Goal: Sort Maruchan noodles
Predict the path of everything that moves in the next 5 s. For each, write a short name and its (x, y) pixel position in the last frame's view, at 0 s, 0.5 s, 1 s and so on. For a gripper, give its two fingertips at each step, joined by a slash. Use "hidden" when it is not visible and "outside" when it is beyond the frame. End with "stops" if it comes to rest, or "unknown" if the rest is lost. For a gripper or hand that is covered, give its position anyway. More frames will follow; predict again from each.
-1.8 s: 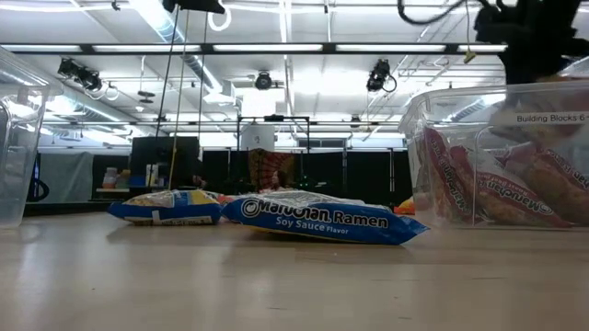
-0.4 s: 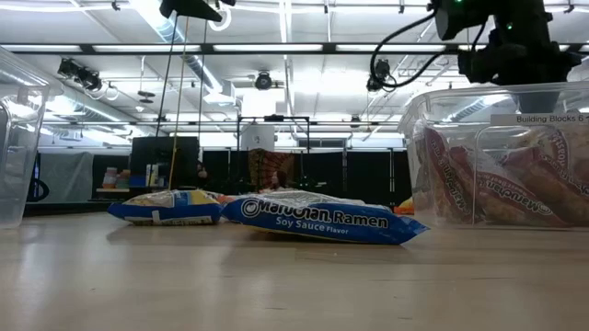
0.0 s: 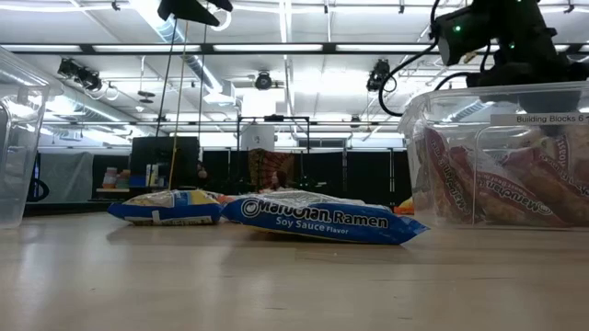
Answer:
pink ramen packet: (563, 164) (549, 138) (561, 163) (563, 175) (563, 175) (563, 175) (566, 177) (568, 179) stops
pink ramen packet: (553, 184) (553, 186) (553, 186) (553, 186) (553, 186) (553, 186) (546, 181) (540, 177) stops
robot's left gripper: (219, 24)/(232, 9) (218, 25)/(231, 11) (218, 26)/(231, 10) (219, 24)/(232, 9) (214, 31)/(228, 17) (214, 31)/(227, 18) (214, 31)/(227, 18) (215, 30)/(227, 17) (205, 15)/outside (216, 11)/outside outside
robot's right gripper: (556, 136)/(571, 133) (537, 116)/(539, 116) (561, 135)/(568, 131) (467, 125)/(485, 124) (497, 152)/(513, 147) (508, 159)/(526, 155) (493, 169)/(512, 167) (509, 167)/(510, 166) (518, 152)/(522, 152) (448, 90)/(465, 98) (338, 0)/(339, 16)

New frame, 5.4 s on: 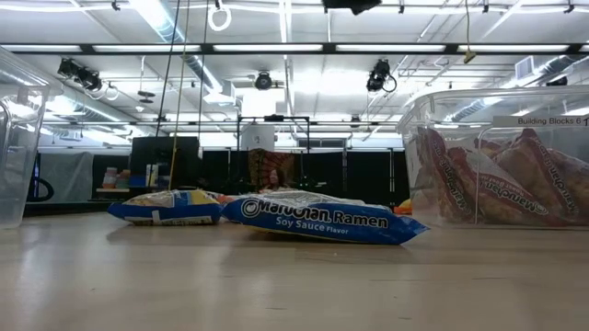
blue ramen packet: (322, 218) (322, 218) (310, 218) (332, 169) (433, 50) hidden hidden hidden hidden hidden hidden
clear plastic bin: hidden hidden hidden hidden hidden hidden hidden hidden hidden (581, 75) (579, 87)
robot's left gripper: outside outside (159, 21)/outside (182, 56)/(174, 38) (188, 46)/(184, 28) (177, 56)/(172, 44) (174, 56)/(169, 44) (163, 57)/(150, 35) (153, 44)/(134, 13) (189, 36)/(180, 11) (211, 69)/(215, 53)
robot's right gripper: outside/(329, 9) (394, 152)/(366, 145) (404, 240)/(385, 226) (363, 212)/(362, 212) outside outside outside outside outside outside outside

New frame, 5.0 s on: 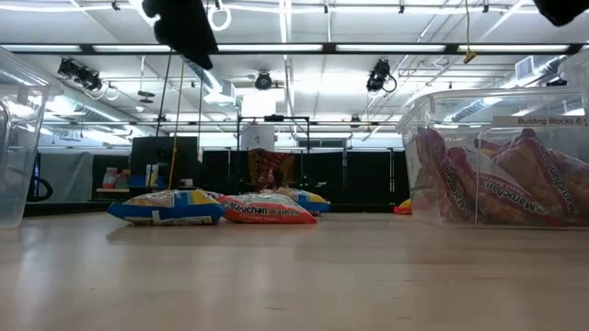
clear plastic bin: (579, 87) (579, 87) (579, 87) (579, 87) (579, 87) (579, 87) (578, 90) (578, 94) (575, 102) (571, 115) (566, 128)
robot's left gripper: (211, 69)/(215, 53) (211, 102)/(210, 93) (208, 101)/(208, 90) (185, 103)/(180, 90) (193, 39)/outside (193, 33)/outside (196, 33)/outside (196, 32)/outside (194, 30)/outside (195, 30)/outside (228, 13)/outside

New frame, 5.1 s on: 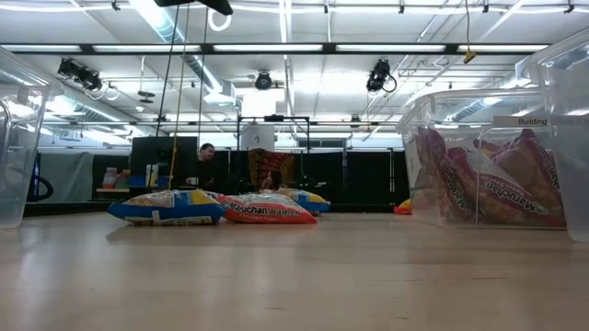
clear plastic bin: (565, 131) (568, 128) (571, 125) (571, 125) (571, 125) (575, 107) (578, 97) stops
robot's left gripper: (228, 13)/outside (231, 4)/outside outside outside outside outside outside (218, 47)/(236, 15) (176, 142)/(207, 129) (151, 193)/(188, 185) (147, 212)/(176, 199)

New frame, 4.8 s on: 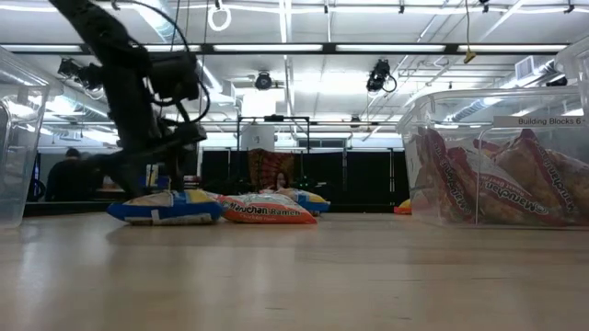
blue ramen packet: (168, 208) (189, 189) (211, 169) (246, 118) (273, 97) (276, 90) hidden hidden hidden hidden hidden
robot's left gripper: (146, 209)/(180, 197) (161, 219)/(180, 202) (199, 159)/(200, 158) (250, 75)/(250, 74) (280, 54)/(280, 53) (284, 42)/(284, 39) (259, 1)/outside outside outside outside (269, 16)/outside
robot's right gripper: outside (407, 0)/(408, 12) (349, 13)/(352, 24) (297, 33)/(306, 46) (282, 50)/(288, 61) (289, 57)/(290, 59) outside outside outside outside outside

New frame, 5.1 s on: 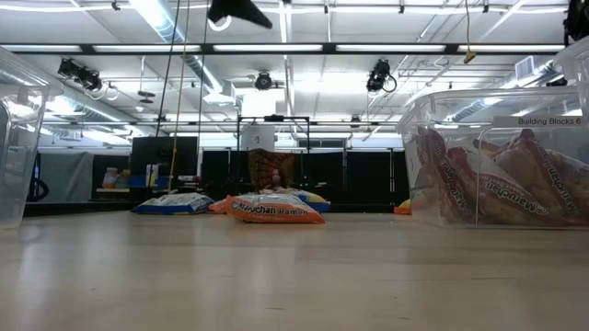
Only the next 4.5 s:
clear plastic bin: (578, 97) (578, 97) (578, 97) (578, 97) (584, 68) (578, 94) stops
robot's left gripper: (271, 31)/(288, 8) (287, 125)/(306, 120) (281, 127)/(298, 124) (282, 127)/(300, 123) (285, 125)/(303, 121) (282, 126)/(300, 122) (284, 125)/(304, 119) (287, 123)/(307, 117) (287, 123)/(307, 117) (302, 115)/(325, 104)

